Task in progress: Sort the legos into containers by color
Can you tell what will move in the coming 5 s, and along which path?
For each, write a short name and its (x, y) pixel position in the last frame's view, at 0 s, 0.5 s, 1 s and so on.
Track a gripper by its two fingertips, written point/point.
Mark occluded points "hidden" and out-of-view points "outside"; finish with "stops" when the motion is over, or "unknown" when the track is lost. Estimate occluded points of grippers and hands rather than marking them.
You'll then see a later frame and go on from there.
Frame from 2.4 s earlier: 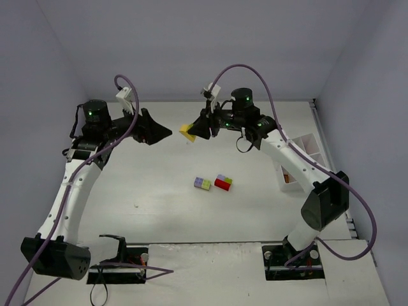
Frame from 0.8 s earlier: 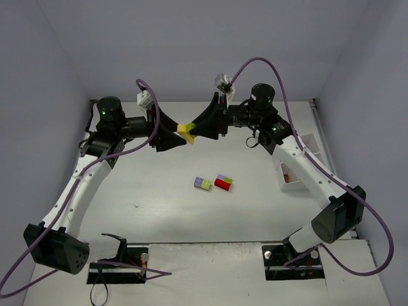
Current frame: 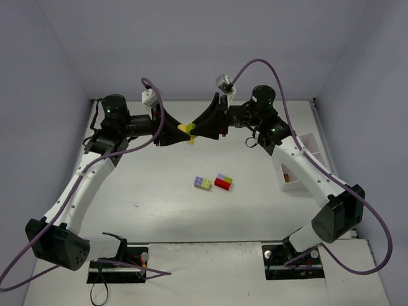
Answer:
yellow curved brick: (186, 133) (185, 137) (184, 141) (180, 143) (180, 131) (182, 116) (179, 116) (178, 119) (177, 122) stops
lime green brick: (192, 129) (204, 127) (237, 123) hidden hidden hidden hidden hidden hidden hidden hidden
robot's left gripper: (189, 132)/(189, 136) (189, 136)/(190, 140) (187, 139)/(188, 143) (180, 145)/(183, 148) (182, 133)/(185, 135) (182, 113)/(186, 115) (177, 113)/(181, 115) (176, 117)/(180, 118) (176, 118)/(180, 120) stops
robot's right gripper: (189, 134)/(189, 129) (196, 134)/(196, 130) (238, 119)/(240, 116) (267, 127)/(271, 126) (275, 130)/(281, 129) (277, 138)/(282, 138) (279, 141)/(285, 142) (282, 142)/(287, 142) stops

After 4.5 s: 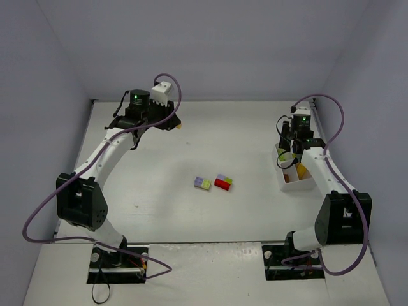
yellow curved brick: (177, 123) (175, 124) (174, 126) (174, 127) (176, 127) (177, 127) (178, 125) (180, 124) (182, 126) (183, 127) (182, 132)
robot's left gripper: (176, 120)/(180, 121) (174, 120)/(178, 121) (173, 123)/(177, 125) (173, 124)/(177, 125) (176, 123)/(180, 124) (177, 123)/(181, 124) (178, 124)/(182, 124) (179, 121)/(183, 122) (181, 122)/(185, 122) (183, 123)/(187, 123) (181, 129)/(185, 129)
robot's right gripper: (282, 143)/(288, 144) (282, 143)/(288, 144) (285, 143)/(290, 144) (288, 143)/(293, 144) (293, 143)/(298, 144) (295, 143)/(300, 143) (294, 139)/(300, 140) (292, 136)/(298, 136) (292, 137)/(298, 138) (293, 139)/(298, 140) (292, 143)/(297, 144)

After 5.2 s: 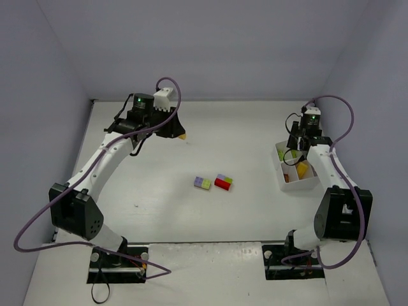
yellow curved brick: (180, 135) (179, 136) (179, 137) (183, 136) (197, 132) (207, 129) (212, 131) (227, 133) (250, 134) hidden hidden
robot's left gripper: (180, 130)/(184, 131) (178, 131)/(182, 132) (178, 132)/(182, 133) (182, 132)/(186, 133) (197, 128)/(200, 127) (206, 126)/(209, 125) (211, 129)/(213, 128) (204, 133)/(213, 130) (178, 130)/(190, 131) (168, 138)/(181, 140) (164, 141)/(177, 144)
robot's right gripper: (291, 144)/(296, 145) (292, 145)/(297, 146) (290, 144)/(302, 146) (264, 131)/(275, 128) (219, 141)/(227, 132) (204, 140)/(211, 129) (206, 135)/(209, 130) (215, 141)/(218, 138) (268, 146)/(272, 146) (296, 163)/(300, 165) (300, 164)/(304, 166)

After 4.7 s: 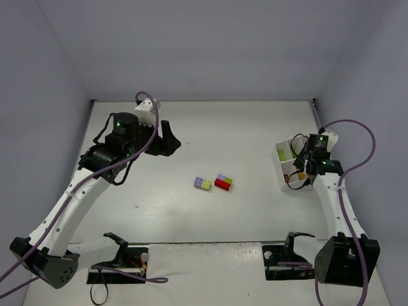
lavender square brick: (199, 182) (199, 182) (199, 182) (199, 182) (199, 182) (199, 182) (199, 182) (198, 182) (198, 154) stops
pale green square brick: (207, 184) (207, 184) (207, 184) (207, 184) (207, 184) (207, 184) hidden hidden (205, 159) stops
brown flat brick: (202, 185) (202, 185) (202, 185) (202, 185) (202, 185) (202, 185) (202, 185) (201, 185) (200, 158) stops
robot's left gripper: (166, 140)/(179, 143) (162, 142)/(175, 145) (162, 143)/(175, 146) (162, 144)/(175, 148) (166, 154)/(178, 157) (161, 171)/(174, 172) (157, 171)/(170, 173) (157, 172)/(170, 174) (174, 151)/(186, 151) (188, 148)/(198, 146) (194, 148)/(202, 147)
robot's right gripper: (299, 163)/(303, 165) (298, 166)/(303, 169) (297, 169)/(304, 175) (301, 157)/(310, 162) (233, 163)/(241, 159) (202, 183)/(208, 176) (202, 189)/(206, 182) (202, 186)/(205, 182) (203, 161)/(206, 157) stops

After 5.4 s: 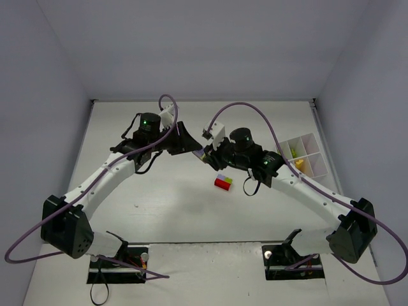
lavender square brick: (199, 152) (195, 154) (184, 158) (185, 160) (186, 160) (189, 155) (194, 153) (196, 151) (196, 150) (197, 150) (198, 143)
brown flat brick: (201, 157) (196, 158) (185, 162) (187, 164) (187, 164) (191, 159) (196, 157) (199, 156) (199, 155) (199, 155) (199, 148)
robot's left gripper: (198, 148)/(201, 148) (192, 149)/(195, 150) (181, 153)/(186, 153) (183, 155)/(187, 155) (183, 155)/(187, 156) (186, 150)/(190, 150) (191, 149)/(195, 149) (195, 147)/(198, 146) (195, 146)/(199, 146) (191, 146)/(200, 144) (167, 138)/(177, 137)
robot's right gripper: (203, 160)/(206, 155) (204, 159)/(207, 155) (245, 142)/(250, 140) (279, 150)/(284, 150) (274, 153)/(287, 153) (243, 143)/(254, 138) (206, 158)/(215, 147) (196, 159)/(204, 147) (196, 155)/(200, 149) (196, 153)/(199, 148) (203, 144)/(207, 141)

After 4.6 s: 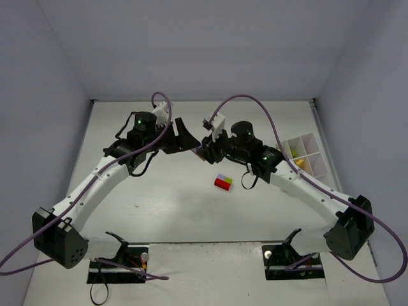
lavender square brick: (197, 149) (198, 142) (200, 134) (203, 129) (209, 129) (222, 129) (261, 128) hidden hidden hidden hidden
brown flat brick: (199, 154) (199, 147) (199, 140) (198, 136) (197, 138) (195, 141) (193, 143) (193, 142) (193, 144) (196, 144) (199, 143)
robot's left gripper: (189, 145)/(198, 143) (169, 139)/(178, 138) (189, 144)/(196, 143) (198, 141)/(203, 140) (202, 139)/(202, 139) (198, 146)/(198, 145) (195, 147)/(196, 146) (194, 147)/(195, 147) (194, 148)/(195, 148) (196, 149)/(197, 149) (201, 147)/(202, 148)
robot's right gripper: (196, 152)/(200, 148) (203, 142)/(208, 140) (200, 133)/(205, 132) (198, 134)/(203, 133) (197, 135)/(202, 134) (220, 130)/(225, 129) (287, 145)/(293, 147) (308, 161)/(313, 165) (314, 164)/(319, 170) (303, 156)/(312, 163) (227, 136)/(239, 135)

